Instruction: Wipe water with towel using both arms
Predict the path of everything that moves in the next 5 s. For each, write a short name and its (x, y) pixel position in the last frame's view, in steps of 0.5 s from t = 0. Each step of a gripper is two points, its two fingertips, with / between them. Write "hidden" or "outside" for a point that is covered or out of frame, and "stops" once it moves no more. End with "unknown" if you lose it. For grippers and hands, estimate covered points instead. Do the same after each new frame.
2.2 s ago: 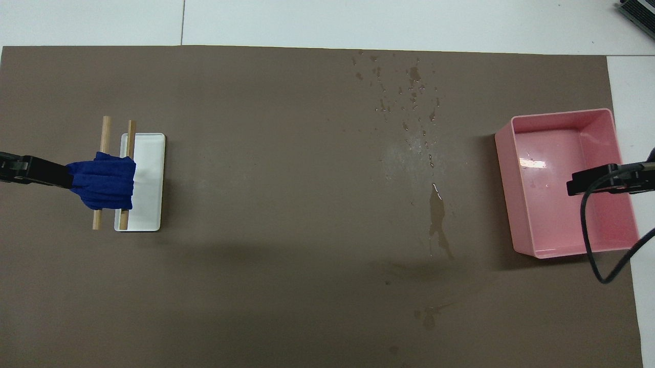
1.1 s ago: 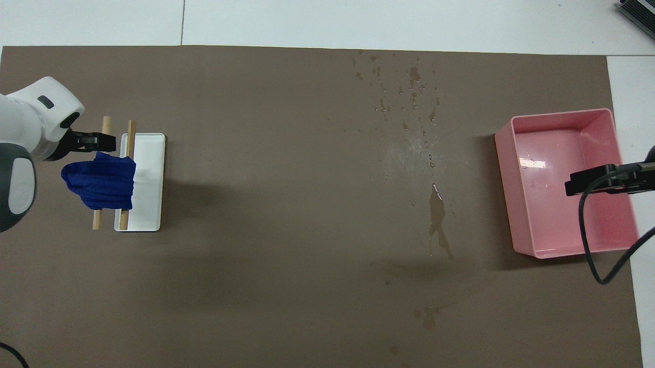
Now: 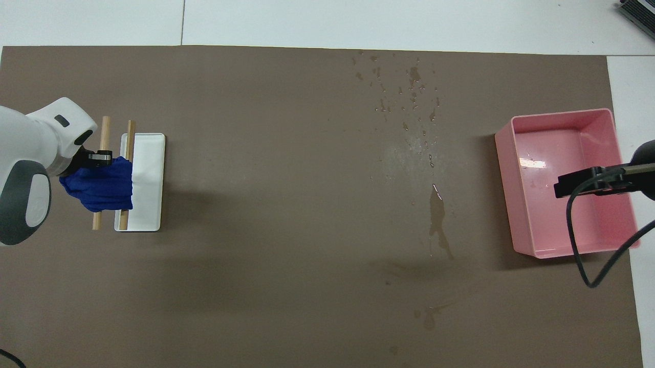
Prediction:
blue towel: (99, 184) (98, 182) (112, 178) (182, 168) (247, 147) (289, 137) (357, 158) (384, 165) (392, 172) (387, 185) (413, 214)
robot's left gripper: (93, 161)/(91, 161) (81, 164)/(79, 164) (93, 166)/(91, 166) (159, 157)/(158, 159) (230, 134)/(230, 136) (293, 129)/(293, 131) (342, 143)/(341, 145) (391, 152)/(390, 154) (391, 155)/(391, 157) (382, 127)/(376, 165) (294, 71)/(287, 132)
robot's right gripper: (617, 187)/(560, 191) (616, 188)/(559, 191) (596, 195)/(540, 190) (563, 204)/(511, 190) (503, 210)/(465, 174) (433, 198)/(415, 147) (410, 185)/(404, 129) (387, 183)/(384, 128) (381, 166)/(379, 144) (379, 180)/(376, 172) (408, 212)/(401, 208)

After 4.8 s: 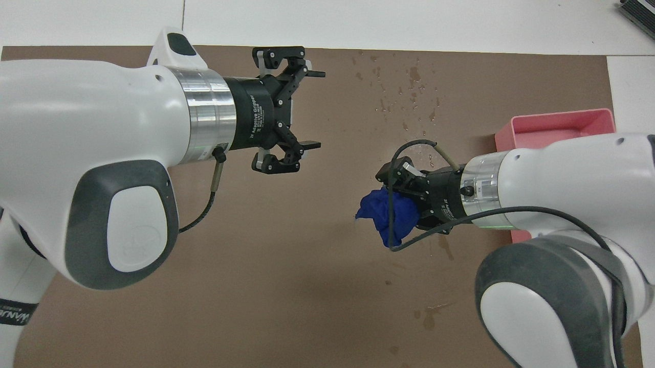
blue towel: (390, 214) (451, 216) (457, 223) (448, 220) (443, 218) (445, 206) (445, 192) (445, 187) (444, 190) (438, 206) (424, 237)
robot's left gripper: (317, 74)/(315, 139) (273, 93)/(248, 139) (223, 145)/(175, 164) (178, 158)/(124, 164) (166, 168)/(111, 170) (121, 174)/(65, 173) (109, 182)/(53, 181) (112, 188)/(56, 187) (107, 188)/(50, 187) (107, 180)/(51, 179) (107, 180)/(51, 179)
robot's right gripper: (389, 202)/(384, 196) (449, 215)/(442, 213) (455, 231)/(448, 232) (449, 230)/(443, 232) (441, 226)/(435, 227) (445, 210)/(440, 212) (450, 187)/(445, 189) (454, 180)/(449, 183) (447, 194)/(443, 195) (439, 218)/(436, 218) (421, 256)/(419, 256)

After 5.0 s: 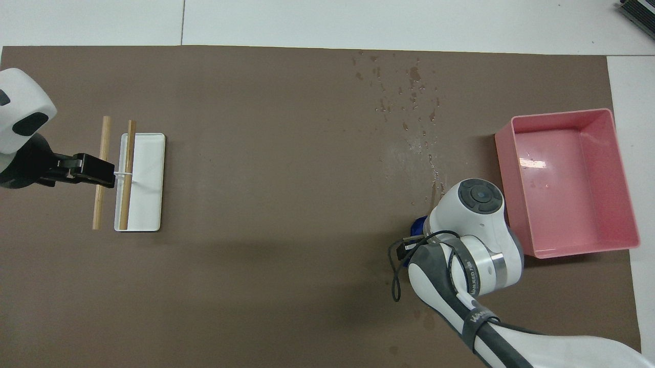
blue towel: (425, 237) (423, 236) (445, 200) (441, 186) (417, 182) (414, 180) (425, 189) (430, 209) (439, 219) (468, 223) (497, 227)
robot's right gripper: (423, 255)/(421, 255) (433, 231)/(431, 231) (451, 196)/(449, 197) (439, 180)/(437, 181) (406, 178)/(405, 179) (417, 176)/(416, 176) (440, 190)/(440, 190) (441, 222)/(440, 223) (441, 230)/(440, 230) (465, 231)/(464, 232) (557, 223)/(556, 223)

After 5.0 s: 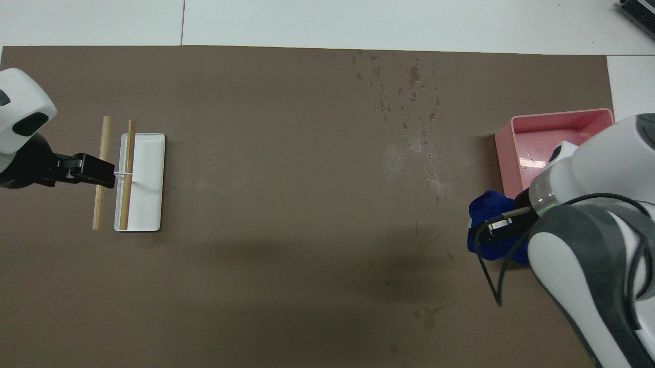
blue towel: (498, 227) (568, 195) (593, 180) (588, 178) (583, 180) (566, 190) stops
robot's right gripper: (561, 222)/(560, 222) (593, 191)/(592, 192) (597, 187)/(596, 188) (601, 182)/(590, 188) (623, 166)/(587, 187) (604, 165)/(563, 181) (581, 171)/(535, 178) (592, 169)/(543, 176) (586, 166)/(538, 174) (583, 166)/(535, 174) (593, 153)/(543, 161)

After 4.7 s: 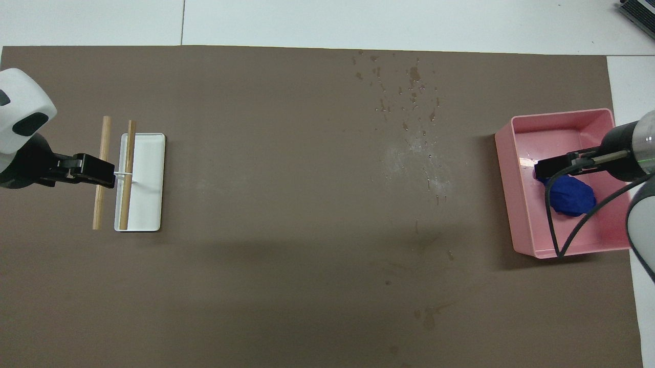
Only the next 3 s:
robot's right gripper: (589, 161)/(540, 170) (591, 151)/(541, 159) (594, 154)/(545, 161) (599, 157)/(549, 163) (604, 160)/(554, 167) (603, 160)/(553, 167) (598, 162)/(548, 166)

